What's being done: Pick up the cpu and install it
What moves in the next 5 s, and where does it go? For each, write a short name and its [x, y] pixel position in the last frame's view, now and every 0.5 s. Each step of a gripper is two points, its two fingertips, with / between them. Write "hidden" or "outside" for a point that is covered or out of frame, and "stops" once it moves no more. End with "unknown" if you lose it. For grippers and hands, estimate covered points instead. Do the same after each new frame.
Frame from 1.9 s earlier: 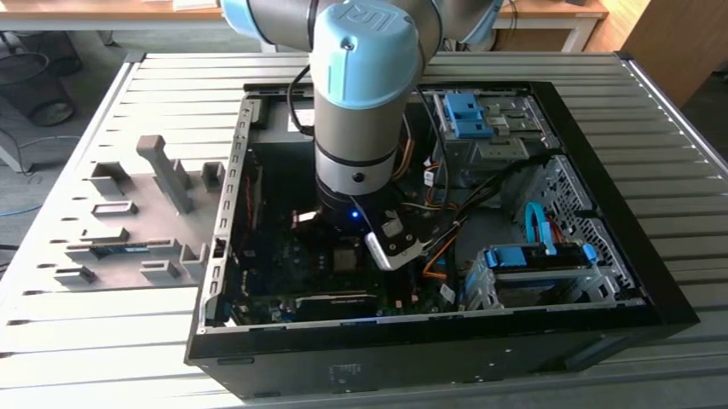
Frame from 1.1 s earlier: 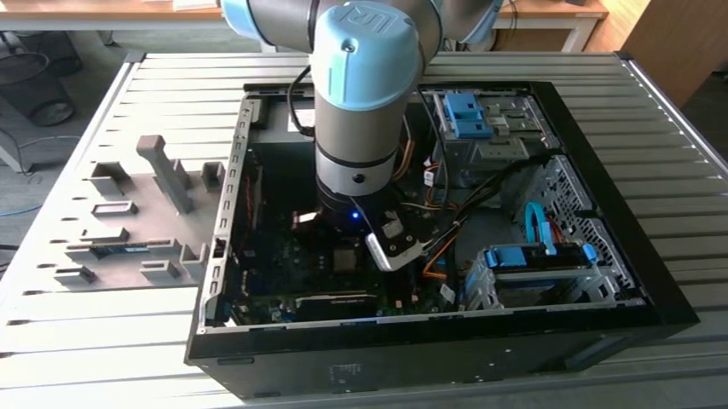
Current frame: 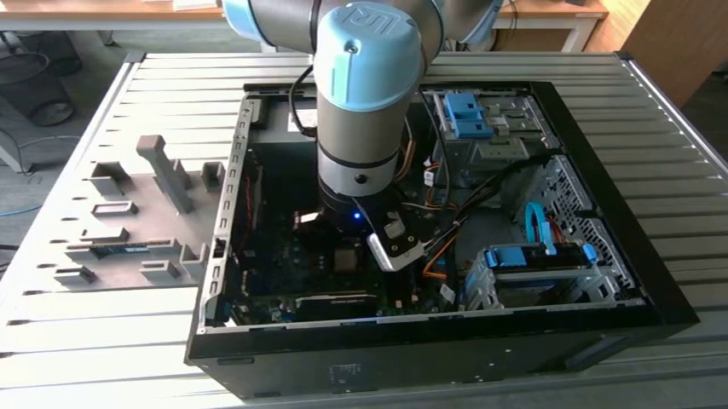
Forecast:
gripper: [364, 261]/[337, 262] [365, 261]/[337, 262] [365, 261]/[337, 263] [366, 261]/[338, 263] [366, 261]/[338, 263] [366, 261]/[339, 262] [366, 258]/[338, 259] [366, 254]/[338, 256] [366, 250]/[338, 252] [362, 250]/[348, 251] [363, 246]/[363, 246]

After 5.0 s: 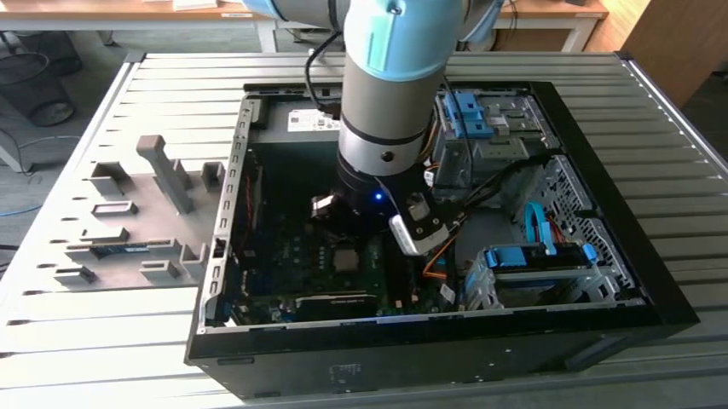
gripper: [363, 246]/[363, 246] [367, 242]/[367, 242] [369, 235]/[369, 235] [370, 225]/[369, 225] [370, 222]/[369, 222] [370, 221]/[370, 221] [370, 221]/[370, 221] [370, 220]/[370, 220] [370, 220]/[370, 220] [370, 218]/[369, 218] [368, 208]/[368, 208]

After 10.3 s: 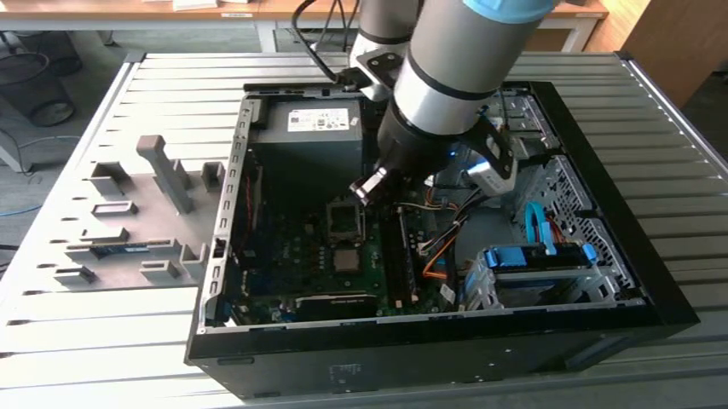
gripper: [385, 212]/[385, 212] [400, 210]/[400, 210] [401, 203]/[401, 203] [400, 202]/[400, 202] [400, 202]/[400, 202] [408, 203]/[408, 203] stops

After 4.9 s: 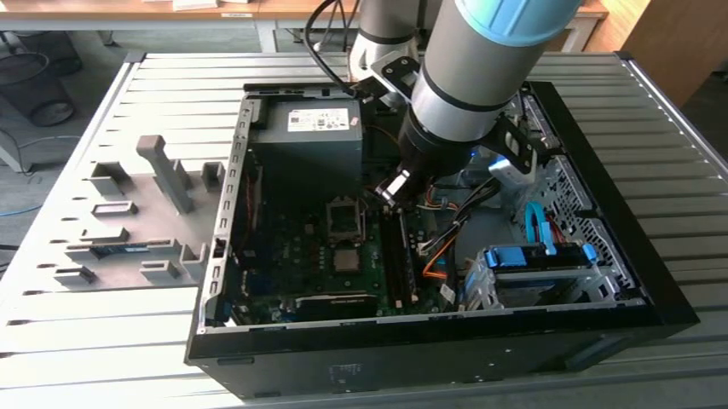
gripper: [408, 202]/[408, 202] [407, 202]/[407, 203] [407, 202]/[407, 203] [407, 202]/[407, 202] [404, 199]/[404, 199] [394, 199]/[394, 199] [389, 201]/[389, 201] [385, 203]/[385, 203] [382, 203]/[382, 203] stops

